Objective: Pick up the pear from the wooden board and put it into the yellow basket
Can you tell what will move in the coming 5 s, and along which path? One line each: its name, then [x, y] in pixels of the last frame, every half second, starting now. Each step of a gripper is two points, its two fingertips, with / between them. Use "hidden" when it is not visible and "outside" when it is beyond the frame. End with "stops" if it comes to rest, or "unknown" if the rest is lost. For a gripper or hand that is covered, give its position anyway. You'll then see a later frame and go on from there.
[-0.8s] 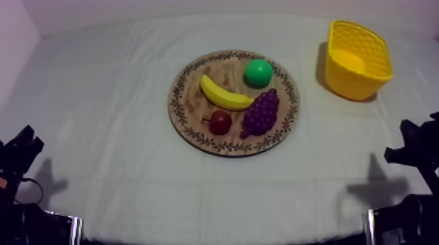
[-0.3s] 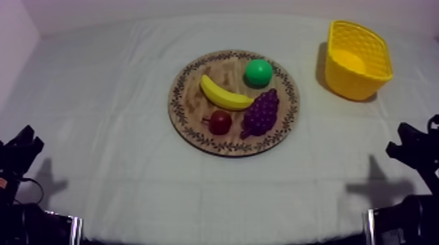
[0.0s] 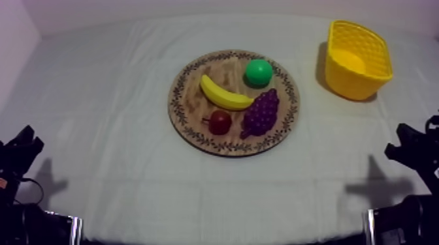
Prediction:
round green toy pear: [259, 73] [259, 73] [259, 73] [259, 73] [258, 73] [258, 73] [261, 69] [266, 63] [270, 57] [307, 40] [365, 16]
robot's right gripper: [402, 128]/[402, 128] [408, 102]/[408, 102] [375, 23]/[375, 23] [301, 5]/[301, 5] [280, 54]/[281, 54] [258, 72]/[293, 57] [247, 68]/[284, 58] [240, 77]/[274, 68] [241, 80]/[270, 71] outside [355, 6]/[383, 8]

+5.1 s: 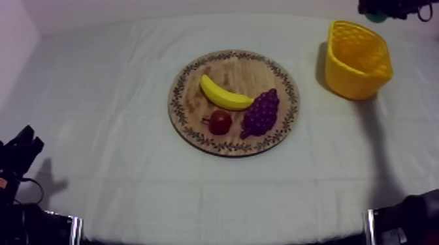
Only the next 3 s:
round green toy pear: [377, 11] [366, 54] [358, 62] [353, 64] [352, 63] [355, 64] [359, 65]
robot's right gripper: [359, 14]/[386, 17] [345, 58]/[370, 59] [337, 67]/[367, 68] [369, 58]/[371, 58] [399, 77]/[399, 77] [407, 116]/[407, 116] [401, 127]/[401, 127]

